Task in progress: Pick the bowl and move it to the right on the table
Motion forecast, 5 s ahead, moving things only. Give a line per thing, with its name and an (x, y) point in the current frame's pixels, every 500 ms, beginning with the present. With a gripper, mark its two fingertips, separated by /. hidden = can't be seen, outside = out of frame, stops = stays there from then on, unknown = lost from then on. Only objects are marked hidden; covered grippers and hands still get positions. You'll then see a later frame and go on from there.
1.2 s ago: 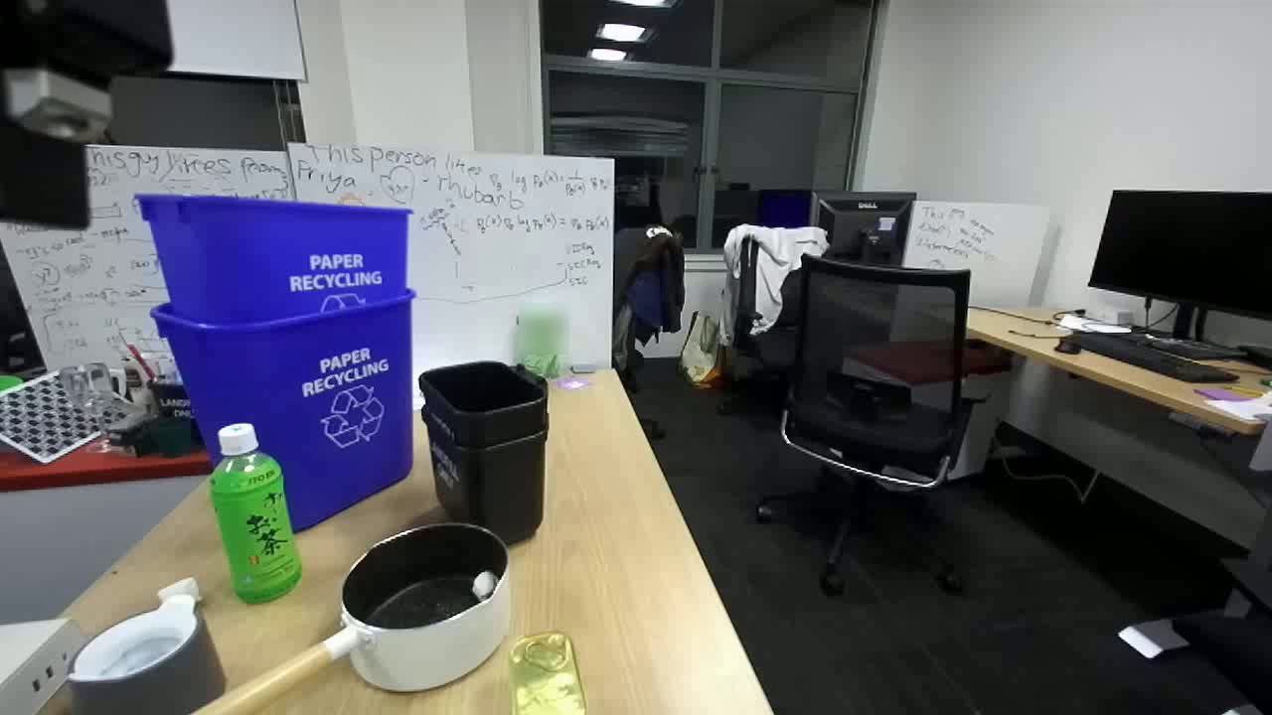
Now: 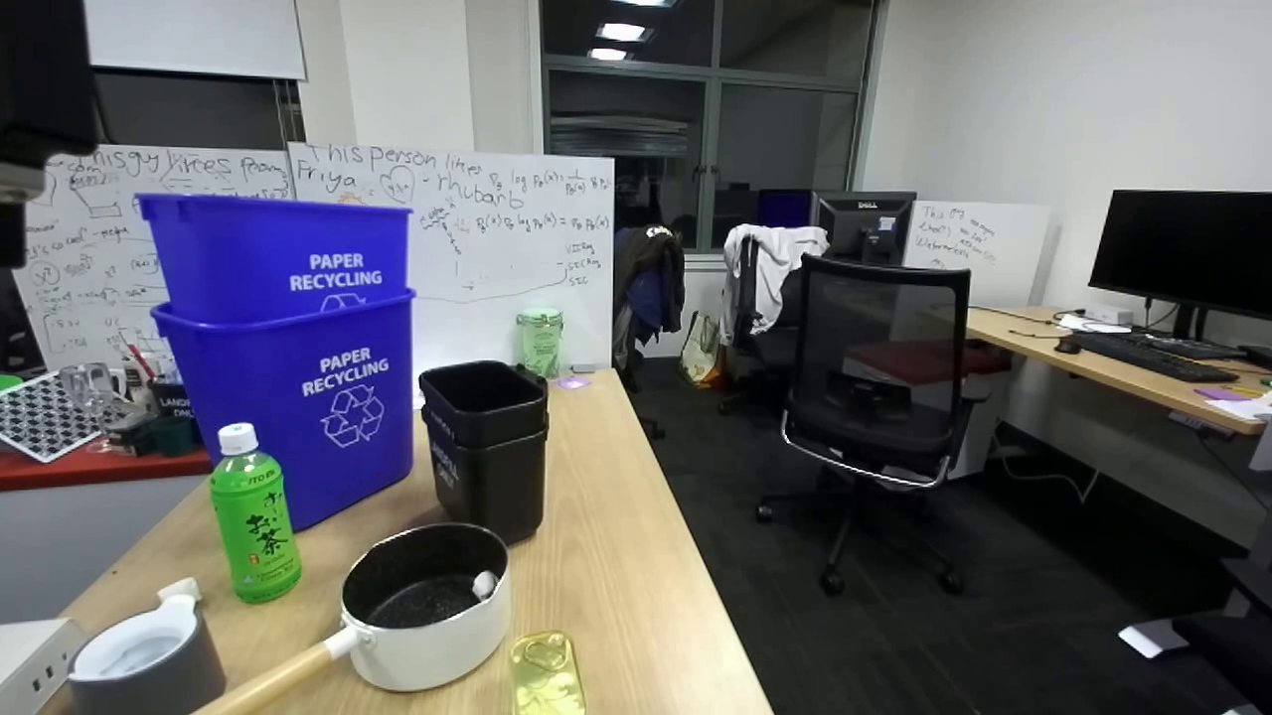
grey bowl with white handle: (147, 663) (147, 663) (147, 663) (147, 663) (147, 663) (147, 663) (147, 663) (147, 663) (134, 669) (117, 675) (122, 624)
black robot gripper: (8, 264)/(0, 278) (34, 332)/(0, 353) (80, 398)/(0, 425) (89, 408)/(0, 436) (105, 463)/(0, 494) (128, 550)/(2, 585) (179, 606)/(43, 646) (242, 615)/(123, 653) (222, 629)/(142, 652) (181, 646)/(146, 650) (178, 593)/(159, 592)

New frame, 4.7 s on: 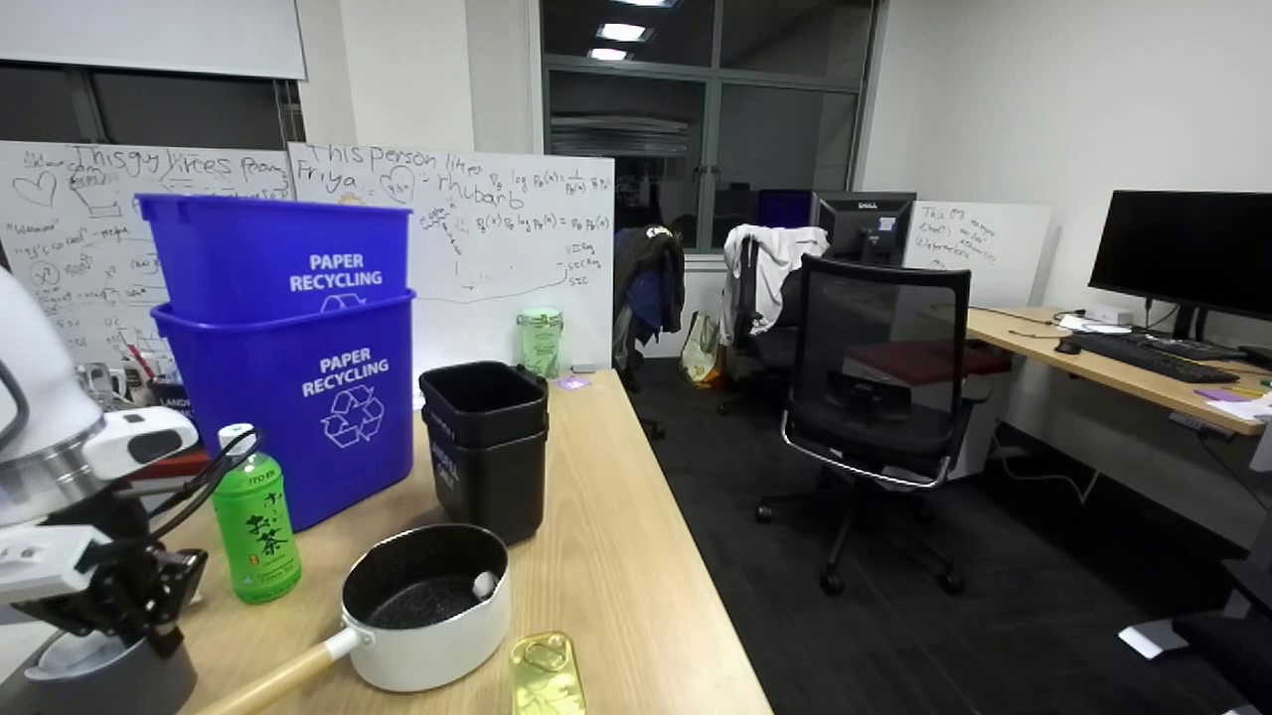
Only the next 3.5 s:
grey bowl with white handle: (111, 677) (127, 597) (157, 566) (205, 611) hidden hidden hidden hidden
black robot gripper: (167, 651)/(147, 649) (183, 563)/(164, 563) (214, 521)/(194, 521) (268, 547)/(243, 547) (281, 650)/(256, 650) (282, 713)/(258, 713) outside (296, 711)/(205, 703)

